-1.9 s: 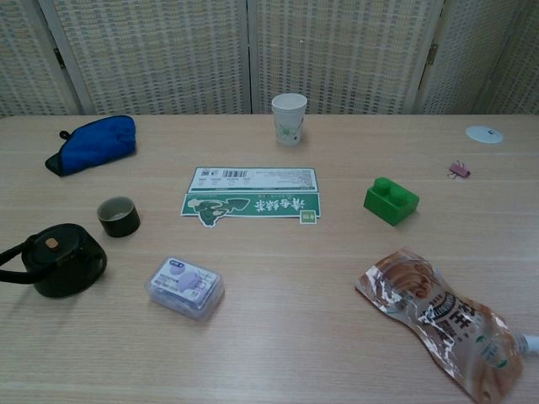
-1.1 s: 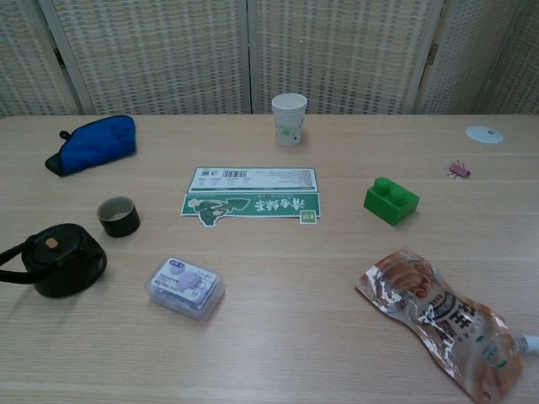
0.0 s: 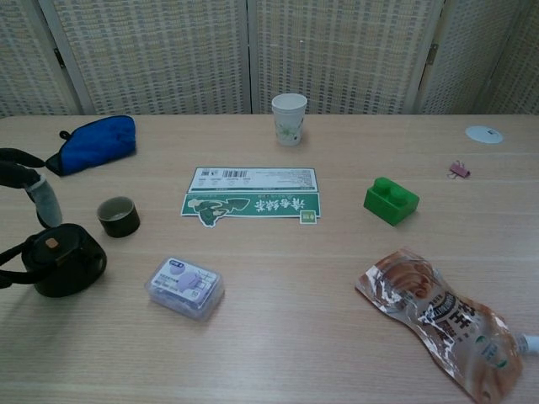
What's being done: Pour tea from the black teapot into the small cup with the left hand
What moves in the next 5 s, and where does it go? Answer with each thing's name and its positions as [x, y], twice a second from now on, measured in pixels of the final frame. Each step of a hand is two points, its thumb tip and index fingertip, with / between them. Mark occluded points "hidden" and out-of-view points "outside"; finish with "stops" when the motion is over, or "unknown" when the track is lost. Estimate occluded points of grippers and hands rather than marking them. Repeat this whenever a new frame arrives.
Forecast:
black teapot: [61, 261] [61, 261] [61, 261] [56, 261] [52, 261] [51, 262] [51, 262] [45, 265] [39, 272] stops
left hand: [10, 284]/[54, 226] [14, 306]/[54, 251] [0, 316]/[35, 262] [0, 313]/[20, 259] [0, 306]/[16, 251] [0, 308]/[18, 253] [0, 317]/[16, 264] [0, 329]/[14, 279] [0, 336]/[9, 287] [0, 341]/[2, 288] [0, 346]/[0, 291]

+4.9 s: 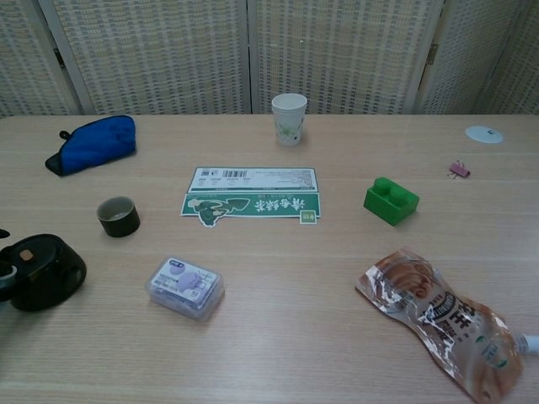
black teapot: [39, 273] [36, 279] [34, 284] [17, 299] [19, 249] [24, 211] [34, 194] [40, 182] [42, 183] [53, 180] [61, 178]
left hand: [0, 345]/[0, 290] [0, 349]/[0, 295] [10, 334]/[0, 279] [4, 282]/[0, 244] [32, 218]/[0, 206] [50, 168]/[1, 172] [58, 150]/[6, 151] [68, 150]/[13, 144] [76, 159]/[29, 151] [88, 163]/[44, 154] [99, 165]/[55, 156]

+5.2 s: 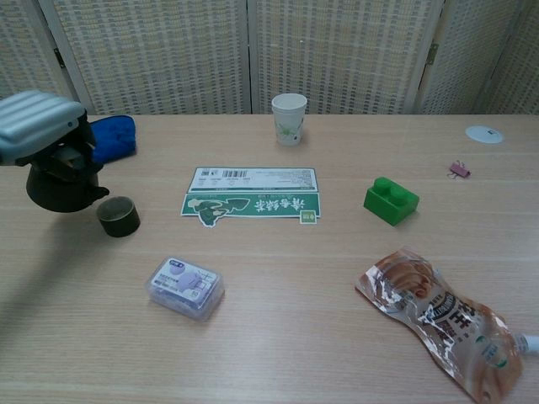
black teapot: [63, 178] [61, 171] [56, 167] [51, 167] [51, 168] [51, 166] [53, 168] [61, 175] [58, 176] [57, 177] [60, 180]
left hand: [102, 166]/[59, 157] [101, 163]/[61, 154] [97, 161]/[57, 152] [93, 162]/[52, 153] [93, 164]/[52, 155] [93, 163]/[52, 155] [94, 162]/[53, 154] [93, 157]/[51, 149] [84, 129]/[39, 129] [80, 123]/[34, 126] [78, 134]/[36, 133]

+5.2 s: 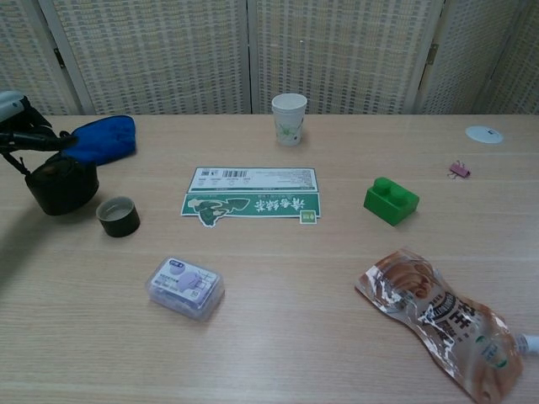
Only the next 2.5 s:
black teapot: [61, 182] [59, 193] [57, 197] stops
left hand: [77, 140]/[37, 137] [78, 151]/[40, 149] [80, 162]/[47, 157] [72, 152]/[53, 151] [52, 138]/[40, 137] outside

